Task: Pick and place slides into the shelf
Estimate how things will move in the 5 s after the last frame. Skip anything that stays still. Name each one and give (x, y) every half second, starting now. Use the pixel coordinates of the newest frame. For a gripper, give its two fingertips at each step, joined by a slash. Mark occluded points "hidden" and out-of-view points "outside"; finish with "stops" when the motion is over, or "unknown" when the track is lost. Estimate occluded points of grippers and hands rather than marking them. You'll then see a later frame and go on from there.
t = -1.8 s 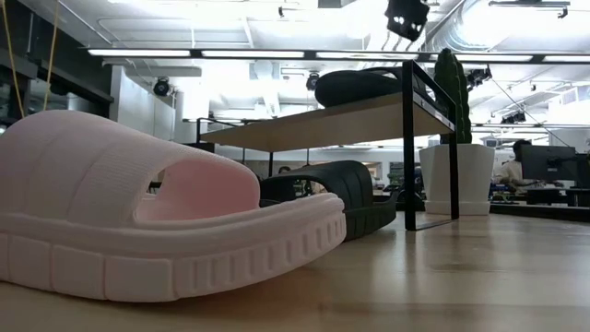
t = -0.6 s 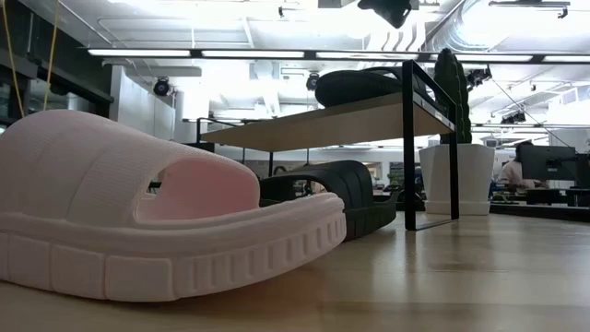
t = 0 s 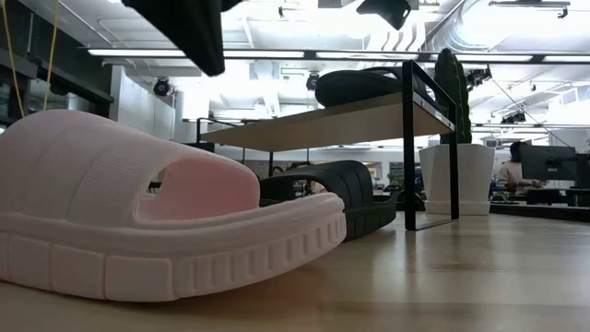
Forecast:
pink slide sandal: (129, 212) (129, 212) (129, 212) (129, 212) (129, 213) (129, 217) (129, 221) (130, 221) (147, 218) (154, 218) (164, 216)
robot's left gripper: (218, 61)/(217, 61) (263, 58)/(235, 65) (282, 67)/(258, 84) (300, 98)/(280, 120) (309, 121)/(292, 141) (318, 138)/(300, 160) (327, 157)/(311, 184) (329, 151)/(315, 178) (331, 145)/(321, 171) (330, 153)/(324, 177) (329, 156)/(327, 165)
robot's right gripper: outside/(358, 11) outside/(358, 14) outside/(358, 14) outside/(358, 15) outside/(358, 15) outside/(358, 15) outside/(353, 25) (353, 8)/(348, 32) (353, 7)/(347, 32) outside/(346, 19) outside/(345, 19)

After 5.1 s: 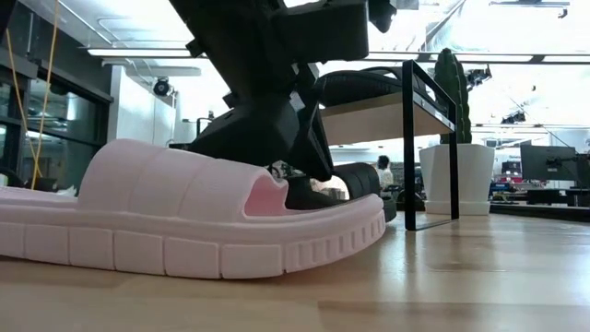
black slide sandal: (315, 200) (315, 200) (315, 186) (306, 172) (295, 160) (285, 142) (282, 103) (273, 71) (242, 62) (250, 31) (298, 1)
robot's left gripper: (329, 158)/(328, 163) (327, 161)/(327, 162) (316, 139)/(316, 140) (310, 125)/(310, 125) (292, 108)/(292, 108) (278, 76)/(278, 76) (279, 9)/(279, 9) outside outside outside outside
robot's right gripper: outside/(344, 19) outside/(344, 19) outside/(344, 20) outside/(344, 20) outside/(343, 23) (351, 1)/(344, 24) (350, 2)/(344, 25) (350, 6)/(345, 28) stops

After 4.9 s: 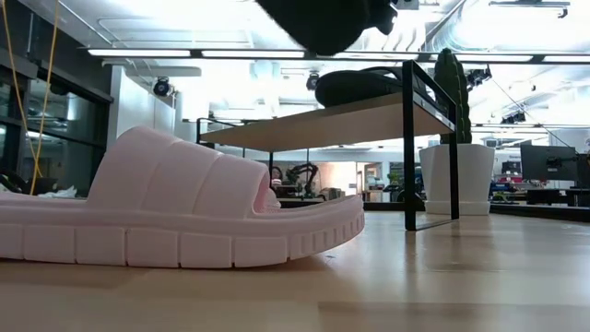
black slide sandal: (297, 0) (303, 4) (297, 12) (287, 21) (289, 28) (306, 32) (314, 32) (307, 20) (297, 17) (310, 14) (306, 11)
robot's right gripper: (350, 9)/(345, 30) (348, 16)/(344, 34) (345, 45)/(348, 52) (343, 20)/(350, 27) outside outside/(373, 2) stops

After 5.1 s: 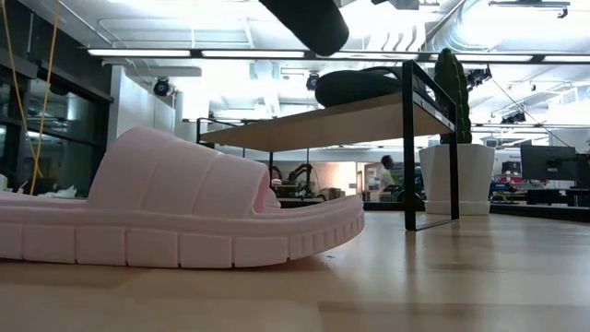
black slide sandal: (304, 11) (287, 16) (284, 22) (281, 35) (259, 70) (182, 131) (69, 162) (32, 167) stops
robot's left gripper: outside outside outside outside (276, 4)/(276, 4) (271, 1)/(271, 1) (244, 15)/(244, 15) outside outside outside (19, 46)/(10, 38)
robot's right gripper: outside/(372, 1) outside/(372, 1) outside/(371, 1) outside outside outside outside/(361, 1) outside/(331, 10) (302, 6)/(299, 20) (297, 19)/(294, 30) (298, 16)/(295, 28)

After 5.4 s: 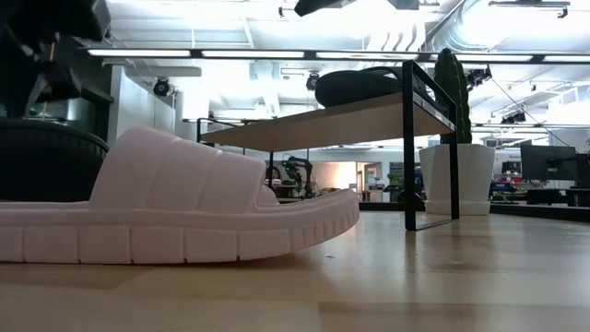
black slide sandal: (32, 168) (32, 168) (28, 172) (23, 157) (30, 68) (64, 9) (86, 5) (97, 8) (107, 8) (121, 3) (133, 3)
robot's left gripper: (9, 100)/outside outside outside outside outside outside outside outside outside outside outside
robot's right gripper: outside/(298, 15) outside/(301, 6) outside/(299, 5) outside/(300, 8) outside/(298, 7) outside outside outside outside outside outside

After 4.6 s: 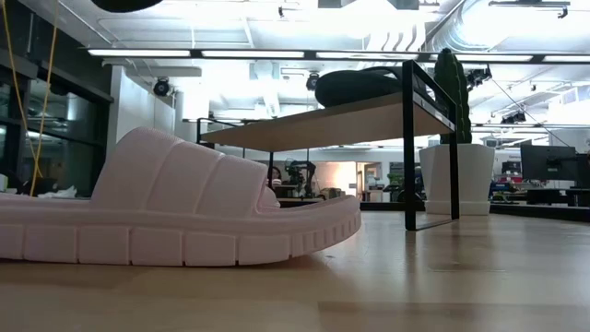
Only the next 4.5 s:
black slide sandal: (124, 2) (136, 4) (138, 5) (140, 5) (152, 7) (176, 10) (179, 12) (194, 20) (223, 30) (242, 20)

